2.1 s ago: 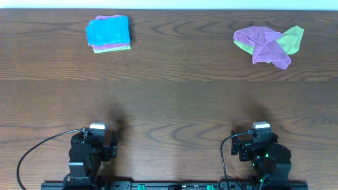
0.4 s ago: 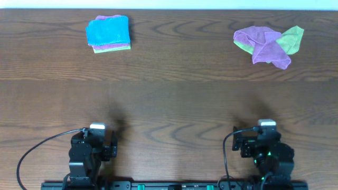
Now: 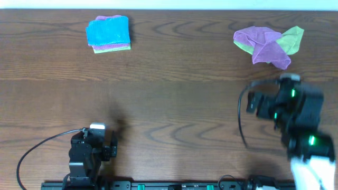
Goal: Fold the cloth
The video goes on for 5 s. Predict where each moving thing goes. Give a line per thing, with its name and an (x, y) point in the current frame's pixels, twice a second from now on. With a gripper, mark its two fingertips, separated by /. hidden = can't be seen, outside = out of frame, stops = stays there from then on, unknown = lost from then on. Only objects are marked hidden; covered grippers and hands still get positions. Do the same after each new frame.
purple cloth: (264, 46) (264, 46) (264, 46) (263, 46) (263, 45) (263, 44) (265, 41) (233, 64) (186, 99) (174, 83) (165, 70)
robot's right gripper: (249, 90)/(277, 95) (253, 46)/(279, 53) (257, 35)/(282, 41) (254, 31)/(275, 36) (257, 37)/(271, 42) (262, 43)/(262, 43) (270, 31)/(270, 31) (232, 54)/(232, 54) (182, 100)/(182, 100) (165, 93)/(165, 93) (180, 66)/(202, 54)

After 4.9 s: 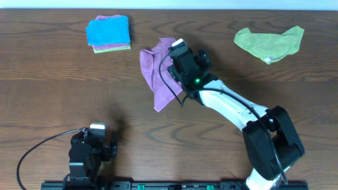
robot's left gripper: (86, 130)/(113, 132) (89, 129)/(115, 132) (106, 122)/(130, 126) (125, 101)/(142, 94) (144, 105)/(154, 88) (155, 107)/(165, 89) (161, 104)/(166, 95) (166, 100)/(166, 100) (168, 101)/(168, 101) (169, 102)/(169, 101) (163, 97)/(163, 97)
robot's right gripper: (178, 64)/(200, 53) (176, 74)/(200, 63) (193, 65)/(215, 60) (189, 69)/(208, 65) (189, 68)/(208, 65) (189, 68)/(208, 65) (190, 67)/(209, 65) (191, 67)/(210, 64) (192, 70)/(207, 68) (192, 66)/(206, 66) (198, 75)/(198, 75)

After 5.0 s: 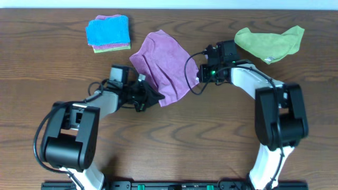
purple cloth: (165, 68) (170, 60) (175, 52) (177, 51) (174, 67) (171, 82) (172, 94) (177, 103) (180, 107) stops
robot's left gripper: (163, 97)/(163, 97) (154, 64)/(154, 63) (152, 41)/(152, 41) (145, 32)/(145, 31) (140, 69)/(140, 68) (135, 100)/(135, 99) (136, 127)/(137, 126) (127, 134)/(132, 132) (125, 129)/(131, 126) (123, 112)/(140, 101) (112, 82)/(129, 72)
robot's right gripper: (198, 75)/(198, 75) (211, 66)/(211, 66) (216, 43)/(216, 43) (211, 37)/(211, 37) (207, 66)/(207, 66) (202, 90)/(202, 90) (204, 115)/(204, 115) (207, 116)/(216, 115) (197, 106)/(214, 102) (165, 93)/(177, 88) (148, 94)/(159, 91)

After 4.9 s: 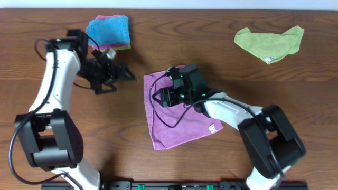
purple cloth: (180, 107) (180, 107) (180, 107) (180, 107) (177, 106) (168, 103) stops
robot's left gripper: (116, 87)/(133, 77) (100, 79)/(117, 66) (97, 79)/(113, 66) stops
robot's right gripper: (151, 97)/(163, 93) (145, 89)/(156, 87) (146, 89)/(156, 87) (147, 87)/(155, 85) (144, 82)/(145, 82) (130, 84)/(134, 82) (123, 92)/(130, 89) (121, 92)/(128, 89) (115, 87)/(123, 84) (130, 76)/(141, 73) (128, 83)/(139, 79)

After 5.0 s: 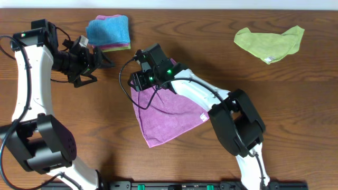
robot's left gripper: (97, 79)/(113, 65) (97, 78)/(113, 65) (97, 77)/(113, 64) (97, 77)/(113, 64) (97, 76)/(113, 63) (96, 75)/(113, 62) (96, 73)/(112, 60) (86, 69)/(104, 57) (89, 109)/(105, 95) (113, 139)/(122, 121) (123, 139)/(130, 121)
robot's right gripper: (128, 83)/(139, 79) (129, 82)/(140, 78) (128, 86)/(139, 82) (121, 85)/(131, 81) (120, 87)/(128, 83) (109, 96)/(117, 91) (120, 86)/(129, 81) (147, 77)/(165, 69) (187, 89)/(209, 83) (198, 111)/(219, 108) (196, 106)/(217, 106)

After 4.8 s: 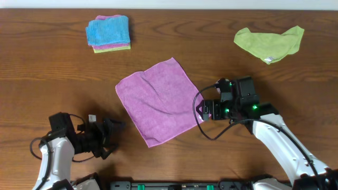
robot's left gripper: (118, 142)/(124, 123) (131, 135)/(140, 117) (137, 140)/(145, 121) (142, 141)/(152, 122) (149, 139)/(157, 122) (155, 129)/(155, 129) (153, 127)/(153, 127) (151, 125)/(151, 125) (151, 125)/(151, 125) (146, 115)/(146, 114) (143, 131)/(143, 131)
robot's right gripper: (197, 108)/(218, 107) (195, 105)/(216, 106) (194, 104)/(215, 105) (194, 103)/(214, 104) (194, 103)/(214, 104) (194, 103)/(214, 104) (193, 106)/(211, 108) (191, 110)/(206, 113) (197, 113)/(197, 113) (201, 120)/(201, 120) (202, 129)/(202, 129)

